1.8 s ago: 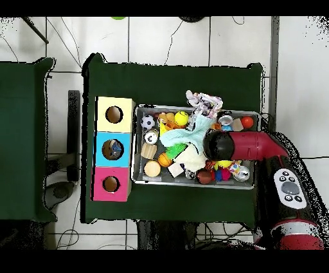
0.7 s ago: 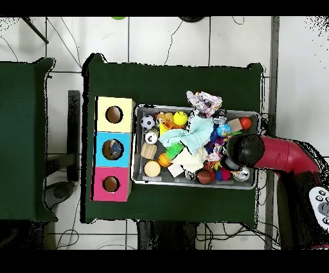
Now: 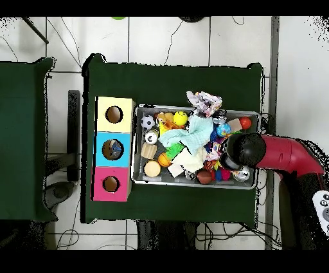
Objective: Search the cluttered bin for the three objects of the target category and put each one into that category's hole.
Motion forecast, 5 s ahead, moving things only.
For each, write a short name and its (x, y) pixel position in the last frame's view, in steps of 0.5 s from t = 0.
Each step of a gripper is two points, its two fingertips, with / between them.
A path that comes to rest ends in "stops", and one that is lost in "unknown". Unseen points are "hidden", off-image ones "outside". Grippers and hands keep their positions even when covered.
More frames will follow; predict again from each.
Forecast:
crumpled colourful patterned paper: (205, 104) (205, 104) (205, 104) (205, 104) (205, 104) (205, 104) (205, 103) (213, 92) stops
light blue cloth: (191, 134) (191, 134) (191, 134) (191, 134) (191, 134) (191, 134) (189, 133) (189, 132) (191, 132) (193, 132) (196, 130)
gripper: (229, 150)/(238, 156) (226, 145)/(235, 151) (210, 137)/(220, 143) (188, 119)/(198, 124) (181, 119)/(190, 123) (181, 135)/(190, 139) (181, 144)/(190, 148) (185, 142)/(194, 146) (192, 145)/(192, 145) (192, 144)/(192, 144) (203, 139)/(203, 139)

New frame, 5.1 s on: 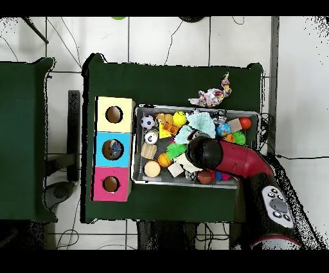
light blue cloth: (197, 129) (206, 126) (214, 125) (225, 127) (234, 129) (235, 130) (233, 129) (231, 130) stops
gripper: (206, 138)/(206, 138) (220, 131)/(220, 131) (232, 123)/(232, 123) (251, 122)/(251, 122) (263, 126)/(263, 126) (264, 127)/(264, 127) (257, 126)/(258, 126) (243, 128)/(252, 135) (238, 129)/(246, 135) (219, 134)/(227, 140) (202, 137)/(210, 144)

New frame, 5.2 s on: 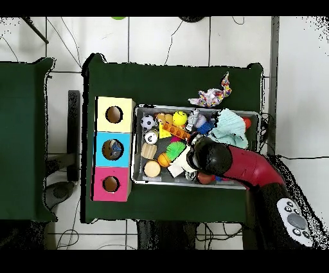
light blue cloth: (230, 130) (238, 129) (240, 128) (240, 128) (240, 128) (242, 125) (246, 120) (246, 118) stops
cream cloth: (192, 155) (193, 155) (194, 156) (196, 155) (198, 154) (209, 147) (226, 139) (228, 136) (226, 136) stops
orange toy brick: hidden (228, 156) (228, 156) (229, 156) (230, 155) (237, 152) (246, 146) hidden hidden hidden hidden
gripper: (198, 140)/(206, 146) (192, 151)/(200, 157) (193, 166)/(201, 171) (200, 168)/(202, 169) (203, 165)/(203, 166) (220, 158)/(220, 158) (239, 148)/(239, 149) (235, 139)/(242, 146) (231, 137)/(239, 144) (229, 136)/(236, 143) (226, 125)/(234, 132)

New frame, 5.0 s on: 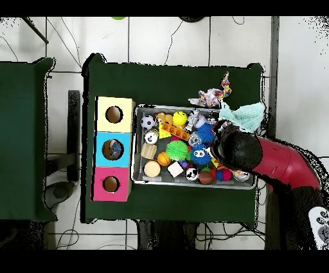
gripper: (226, 125)/(234, 132) (219, 121)/(227, 128) (209, 122)/(217, 129) (200, 126)/(207, 133) (194, 130)/(202, 136) (191, 128)/(199, 134) (190, 127)/(198, 133) (190, 128)/(198, 134) (190, 127)/(198, 133) (191, 126)/(199, 132) (193, 124)/(201, 130)

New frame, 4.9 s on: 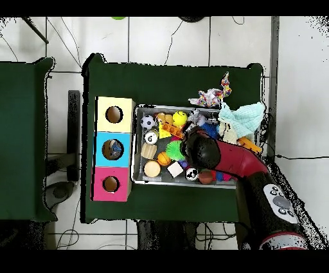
gripper: (193, 124)/(201, 130) (193, 124)/(201, 130) (191, 125)/(199, 131) (191, 129)/(198, 135) (192, 130)/(199, 135) (193, 131)/(201, 136) (193, 131)/(201, 137) (194, 134)/(201, 140) (196, 136)/(203, 142) stops

